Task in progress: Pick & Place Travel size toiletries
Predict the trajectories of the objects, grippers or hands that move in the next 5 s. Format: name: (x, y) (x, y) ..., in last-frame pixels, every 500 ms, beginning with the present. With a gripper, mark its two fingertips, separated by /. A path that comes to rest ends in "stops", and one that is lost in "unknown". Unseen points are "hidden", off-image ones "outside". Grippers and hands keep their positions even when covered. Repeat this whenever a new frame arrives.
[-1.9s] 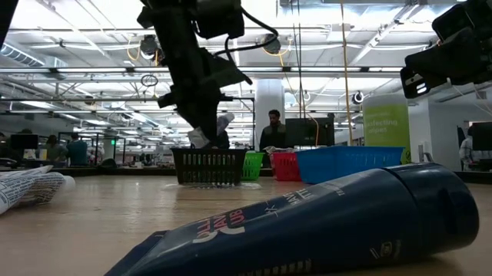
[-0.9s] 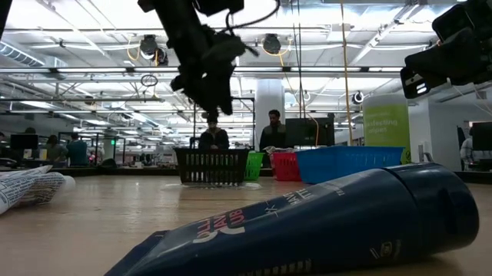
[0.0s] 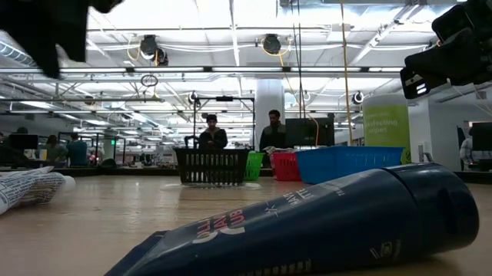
small white toothpaste tube: (14, 182) (14, 182) (18, 182) (20, 182) (21, 182) (25, 182) (29, 182) (30, 178) (34, 159) (95, 126) (191, 89)
small white toothpaste tube: (28, 190) (28, 190) (34, 190) (36, 190) (36, 190) (39, 190) stops
robot's left gripper: (64, 82)/(85, 67) outside outside/(4, 199) outside outside outside/(5, 204) outside outside (2, 202)/(3, 203) (107, 125)/(107, 124) (205, 95)/(206, 95)

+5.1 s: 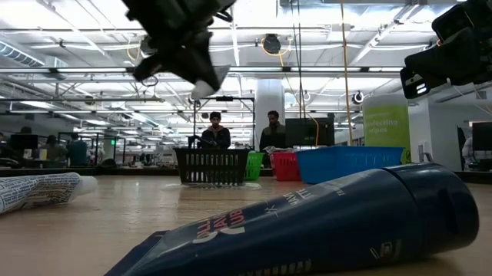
small white toothpaste tube: (210, 82) (216, 100) (213, 136) hidden hidden hidden hidden hidden hidden hidden hidden
small white toothpaste tube: (42, 190) (42, 190) (42, 190) (42, 190) (42, 190) (42, 190) (42, 190) (41, 190) (38, 188) (34, 186) (33, 186)
robot's left gripper: (220, 91)/(220, 91) (225, 106)/(226, 105) (221, 140)/(221, 140) (219, 144)/(227, 141) (221, 103)/(235, 92) (136, 42)/(143, 6) (36, 92)/(64, 52) (34, 190)/(68, 181) outside/(0, 231) outside/(3, 223) outside

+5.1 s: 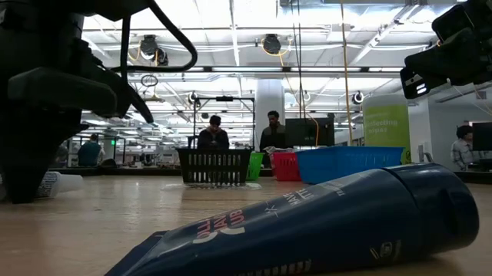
small white toothpaste tube: (32, 186) (71, 157) (162, 104) (218, 92) (219, 118) (219, 140) hidden hidden hidden hidden hidden
robot's left gripper: outside (69, 196)/(70, 197) (178, 109)/(180, 108) (238, 93)/(238, 93) (224, 130)/(224, 129) (228, 147)/(232, 146) (223, 140)/(243, 129) (207, 2)/outside outside (173, 61)/(151, 13) (270, 151)/(266, 134)
robot's right gripper: (408, 60)/(407, 60) (408, 60)/(407, 60) (408, 60)/(407, 60) (408, 60)/(407, 60) (408, 60)/(407, 60) (408, 60)/(407, 60) (408, 60)/(407, 60) (408, 60)/(407, 60) (407, 59)/(407, 59) (406, 41)/(405, 42) (405, 41)/(405, 41)

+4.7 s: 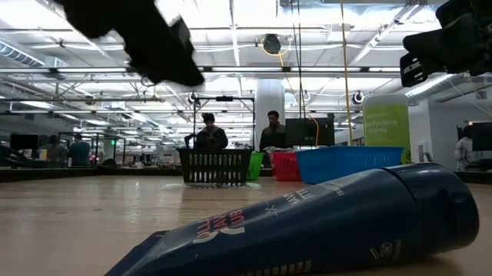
navy shave cream tube: (311, 228) (311, 228) (334, 223) (305, 200) (283, 187) (275, 116) (276, 81) (285, 84) (281, 91) (278, 98) (289, 95)
robot's left gripper: (214, 74)/(189, 31) (311, 148)/(326, 121) (304, 229)/(335, 253) (250, 222)/(267, 248) (267, 222)/(268, 233) (265, 106)/(266, 106) (275, 85)/(275, 86) (285, 83)/(285, 84) (283, 89)/(283, 90) (277, 98)/(277, 98) (288, 96)/(288, 96)
robot's right gripper: (405, 41)/(405, 42) (405, 42)/(405, 43) (405, 44)/(404, 44) (404, 45)/(404, 45) (404, 45)/(404, 45) (404, 44)/(403, 44) (397, 35)/(396, 35) (360, 67)/(356, 80) (313, 88)/(314, 94) (310, 87)/(308, 92) (309, 90)/(309, 92)

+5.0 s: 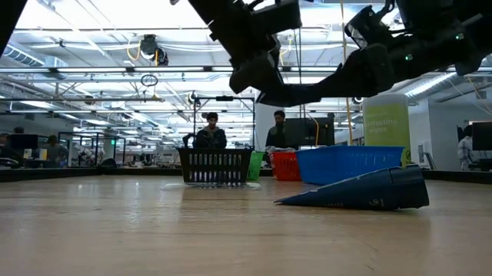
navy shave cream tube: (289, 95) (297, 90) (297, 90) (298, 87) (323, 87) (360, 120) (356, 133) hidden hidden hidden hidden
robot's left gripper: (288, 96)/(288, 96) (297, 91)/(297, 91) (296, 92)/(297, 92) (299, 89)/(307, 91) (272, 3)/outside (212, 23)/outside (205, 20)/outside (206, 25)/(212, 0) (231, 65)/(232, 37) (312, 124)/(301, 125) (342, 182)/(338, 203)
robot's right gripper: (309, 90)/(309, 92) (311, 94)/(310, 95) (311, 92)/(310, 93) (310, 89)/(309, 91) (329, 87)/(329, 89) (370, 115)/(370, 117) (365, 134)/(365, 135) (354, 132)/(356, 133) (347, 52)/(339, 67) (346, 59)/(340, 74) (351, 61)/(343, 76)

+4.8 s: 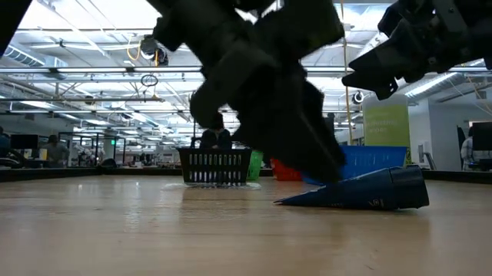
navy shave cream tube: (361, 192) (359, 187) (357, 182) (324, 125) (297, 81) (298, 83) (301, 84) (303, 83) (309, 85) (350, 121) hidden
robot's left gripper: (347, 156)/(342, 171) (339, 194)/(339, 212) (335, 194)/(336, 198) (298, 78)/(298, 81) (294, 79)/(294, 81) (295, 82)/(295, 84) (296, 82)/(296, 84) (296, 82)/(297, 84) (290, 45)/(303, 39) (216, 16)/outside (188, 40)/(199, 21)
robot's right gripper: (350, 65)/(343, 79) (352, 57)/(343, 72) (359, 44)/(346, 64) (355, 47)/(344, 65) (337, 78)/(331, 98) (327, 61)/(319, 87) (316, 72)/(310, 92) (314, 78)/(312, 87) (317, 78)/(315, 85) (354, 113)/(355, 118) (351, 134)/(354, 138)

